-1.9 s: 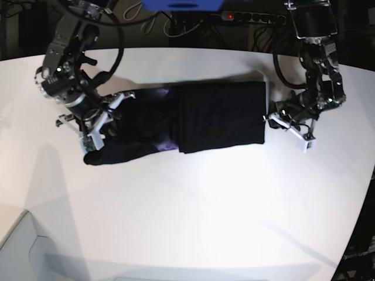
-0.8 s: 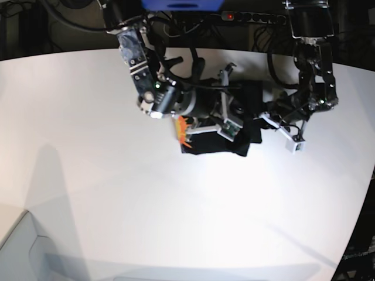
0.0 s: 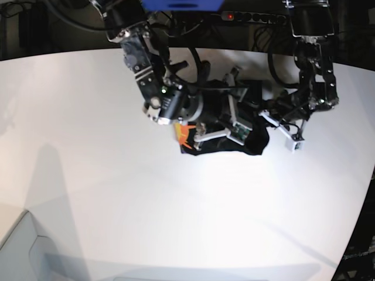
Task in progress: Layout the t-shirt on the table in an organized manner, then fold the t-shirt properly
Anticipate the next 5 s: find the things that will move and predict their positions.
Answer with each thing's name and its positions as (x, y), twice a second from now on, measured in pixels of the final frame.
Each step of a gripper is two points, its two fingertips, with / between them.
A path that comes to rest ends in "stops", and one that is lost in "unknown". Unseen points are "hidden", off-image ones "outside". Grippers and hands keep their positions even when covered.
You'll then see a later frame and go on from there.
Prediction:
black t-shirt with sun print: (222, 118) (224, 114) (223, 114) (218, 114) (214, 115) (214, 115) (214, 115) (214, 114) (212, 117) (198, 119) (175, 127)
robot's left gripper: (261, 123)/(261, 123) (305, 114)/(305, 114) (317, 112)/(317, 112) (316, 110)/(315, 110) (295, 112)/(295, 112) (263, 126)/(245, 118) (275, 120)/(252, 115) (255, 111)/(234, 108) (250, 121)/(230, 124) (228, 127)/(217, 127) (199, 148)/(196, 145)
robot's right gripper: (256, 107)/(243, 130) (240, 127)/(222, 149) (213, 123)/(195, 139) (193, 121)/(175, 133) (191, 134)/(170, 149) (186, 111)/(167, 126) (182, 111)/(163, 125) (182, 111)/(163, 125) (182, 110)/(163, 125) (144, 126)/(123, 137) (92, 119)/(70, 122)

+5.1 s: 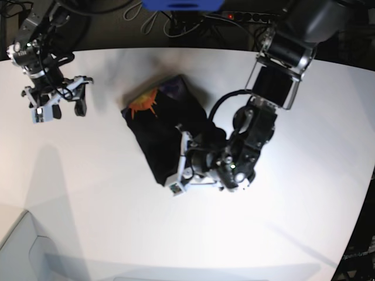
black t-shirt with sun print: (171, 129) (139, 113) (139, 121) (140, 125) stops
robot's left gripper: (186, 156)/(183, 151) (140, 140)/(139, 135) (139, 146)/(139, 141) (133, 167)/(131, 152) (143, 200)/(139, 185) (292, 188)/(283, 181) (326, 112)/(325, 112) (326, 30)/(325, 30) (289, 3)/(289, 3) (269, 16)/(269, 16) (260, 30)/(260, 30)
robot's right gripper: (84, 116)/(63, 118) (79, 94)/(58, 95) (78, 86)/(57, 86) (79, 82)/(58, 82) (79, 82)/(58, 82) (78, 82)/(59, 83) (53, 51)/(52, 51) (50, 10)/(49, 10) (90, 8)/(90, 8) (107, 11)/(107, 10) (91, 5)/(90, 5)

